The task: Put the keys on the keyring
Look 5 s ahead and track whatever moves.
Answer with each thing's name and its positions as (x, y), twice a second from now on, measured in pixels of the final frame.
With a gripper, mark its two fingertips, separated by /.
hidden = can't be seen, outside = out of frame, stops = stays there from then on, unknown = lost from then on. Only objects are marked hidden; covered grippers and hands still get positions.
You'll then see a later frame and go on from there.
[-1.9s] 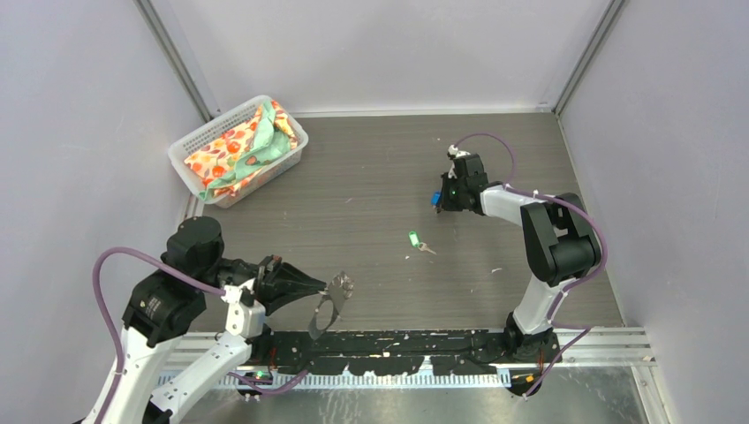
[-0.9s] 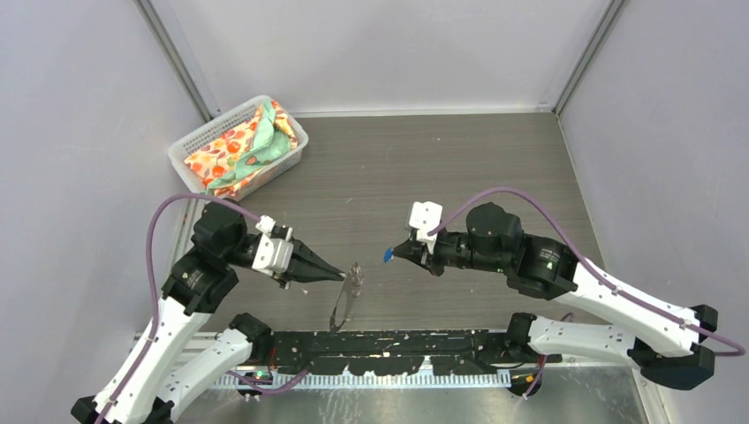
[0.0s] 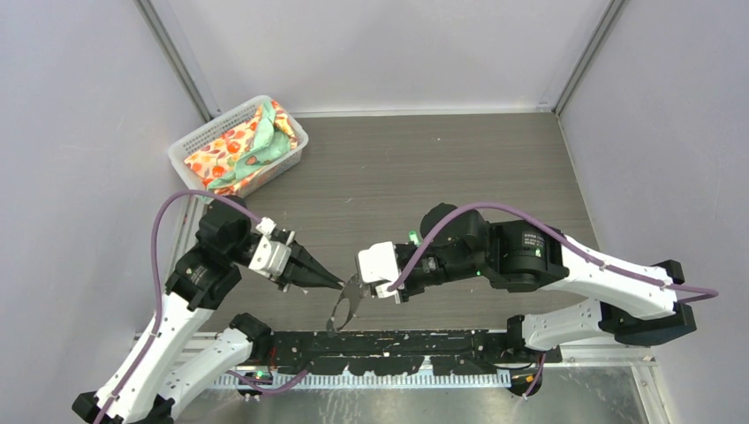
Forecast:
large metal keyring: (346, 302) (346, 303) (345, 303) (346, 302) (346, 302) (345, 302) (345, 301) (347, 303) (348, 302) (357, 289) (359, 279)
robot's left gripper: (345, 284)/(345, 285) (346, 285)/(346, 285) (346, 285)/(345, 286) (346, 285)/(346, 285) (346, 284)/(346, 285) (346, 285)/(346, 286) (346, 284)/(346, 284) (346, 283)/(345, 284) (346, 281)/(346, 281) (353, 262)/(353, 262) (353, 252)/(353, 252)
robot's right gripper: (364, 280)/(364, 280) (359, 283)/(359, 283) (357, 284)/(357, 284) (355, 284)/(355, 284) (351, 283)/(351, 283) (350, 281)/(350, 281) (348, 274)/(348, 274) (339, 267)/(339, 267) (338, 264)/(338, 264) (342, 249)/(342, 237) (339, 238)/(339, 222)

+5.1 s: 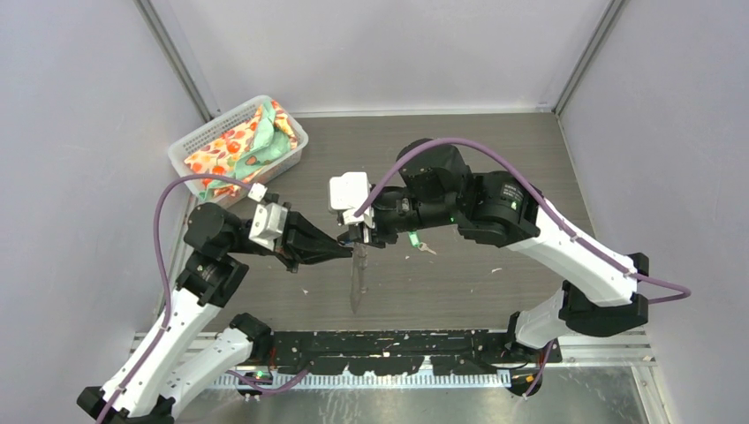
key with blue tag: hidden hidden hidden hidden (348, 258) (349, 262) (342, 256) (334, 254) (331, 251) (331, 232) (332, 217)
large metal keyring: (358, 278) (358, 277) (355, 277) (351, 285) (347, 294) (343, 296) (343, 294) (342, 293) (341, 291) (343, 274) (346, 263)
robot's left gripper: (352, 251)/(352, 252) (350, 246)/(350, 246) (348, 242)/(348, 243) (345, 251)/(345, 251) (342, 263)/(342, 263) (337, 266)/(337, 267) (335, 261)/(335, 261) (333, 262)/(333, 263) (331, 260)/(331, 261) (331, 242)/(331, 243) (339, 218)/(339, 219)
robot's right gripper: (338, 238)/(337, 222) (339, 236)/(337, 206) (340, 233)/(338, 198) (334, 240)/(329, 205) (333, 254)/(325, 221) (331, 259)/(321, 230) (324, 256)/(315, 231) (315, 253)/(309, 235) (311, 238)/(308, 222) (353, 207)/(356, 181) (353, 229)/(350, 208)

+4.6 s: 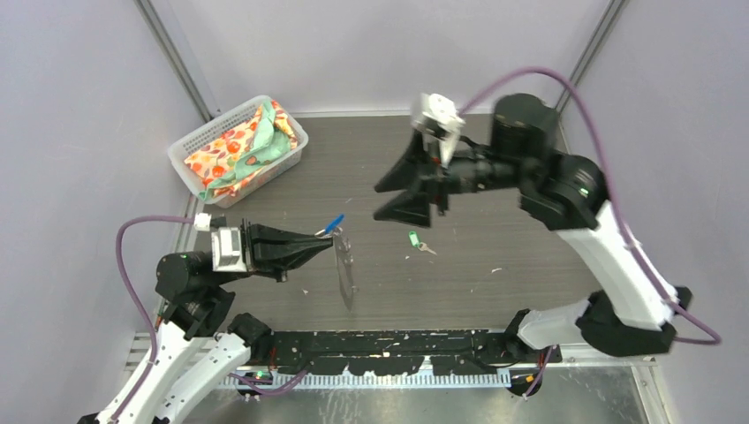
key with blue tag: (331, 225) (333, 215) (334, 208) (334, 205) (334, 203) (335, 207) (340, 214) (348, 225) (355, 235) (347, 244) (348, 245)
large metal keyring: (344, 268) (346, 262) (348, 256) (349, 253) (350, 249) (350, 251) (356, 256) (362, 259) (366, 263) (347, 271) (351, 271)
robot's left gripper: (333, 235)/(333, 236) (339, 221)/(339, 221) (337, 220)/(337, 220) (338, 220)/(339, 220) (339, 218)/(339, 218) (339, 218)/(339, 219) (342, 219)/(342, 220) (335, 214)/(340, 229) (326, 220)/(332, 238) (340, 236)/(340, 239) (341, 239)/(342, 242)
robot's right gripper: (373, 213)/(373, 187) (345, 229)/(343, 211) (343, 229)/(339, 213) (342, 224)/(340, 208) (337, 225)/(335, 212) (334, 216)/(334, 216) (336, 218)/(336, 218) (343, 218)/(343, 218) (354, 228)/(354, 228) (348, 235)/(348, 235) (349, 236)/(349, 236)

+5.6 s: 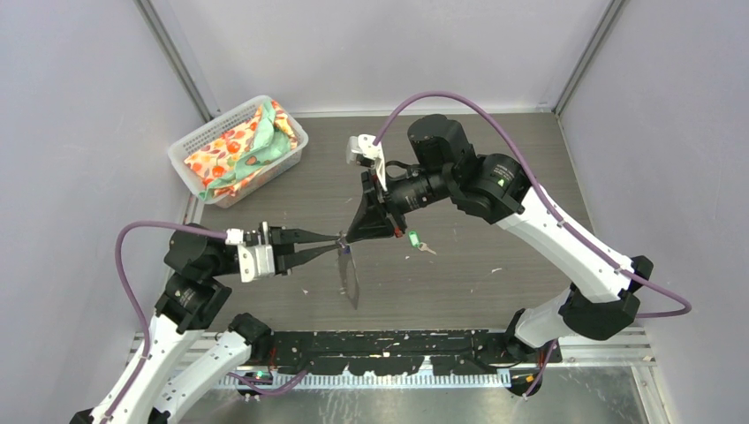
large metal keyring: (348, 272) (352, 276) (350, 276) (356, 257) (353, 253) (351, 256) (351, 259) (356, 262) (360, 265) (358, 270) (358, 271)
robot's left gripper: (341, 238)/(342, 242) (339, 243)/(339, 243) (339, 251)/(339, 253) (334, 235)/(337, 252) (347, 223)/(349, 232) (349, 227)/(350, 230) (348, 229)/(348, 230) (348, 227)/(348, 228) (351, 240)/(351, 241) stops
robot's right gripper: (347, 239)/(347, 239) (347, 239)/(347, 239) (340, 238)/(340, 238) (347, 225)/(347, 225) (348, 220)/(348, 220) (349, 223)/(349, 223) (350, 229)/(350, 227) (365, 229)/(365, 212) (361, 243)/(360, 228) (355, 245)/(355, 235) (356, 242)/(356, 242)

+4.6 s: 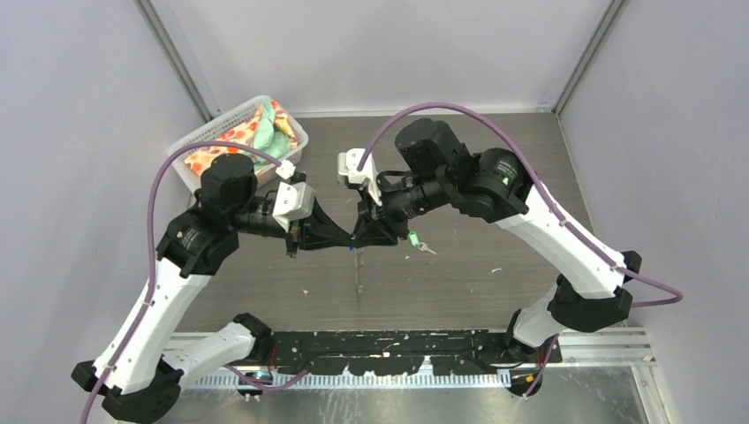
key with blue tag: (352, 247) (354, 250) (350, 248) (348, 241) (346, 236) (342, 234) (344, 233) (345, 233) (343, 234) stops
large metal keyring: (358, 271) (359, 272) (354, 270) (356, 264) (355, 262) (350, 262) (354, 259) (351, 256) (349, 255) (353, 262) (353, 266)
robot's left gripper: (353, 241)/(353, 242) (349, 237)/(348, 248) (343, 232)/(343, 242) (343, 230)/(344, 239) (343, 220)/(344, 224) (342, 232)/(342, 235) (337, 217)/(340, 248) (343, 220)/(344, 226) (341, 217)/(344, 236) (338, 212)/(342, 231) (343, 228)/(344, 240)
robot's right gripper: (354, 245)/(354, 235) (358, 243)/(358, 243) (352, 239)/(352, 239) (354, 236)/(354, 236) (348, 223)/(348, 223) (344, 222)/(344, 222) (344, 216)/(344, 216) (347, 226)/(347, 226) (345, 226)/(345, 226) stops

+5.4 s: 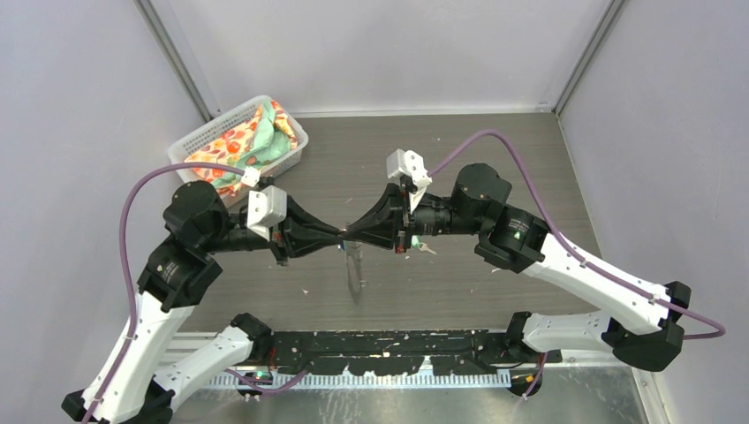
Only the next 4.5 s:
robot's right gripper: (343, 232)/(343, 232) (345, 237)/(345, 237) (351, 232)/(354, 209) (361, 244)/(362, 225) (356, 241)/(356, 232) (358, 239)/(358, 239) (359, 226)/(359, 226) (353, 225)/(353, 225) stops

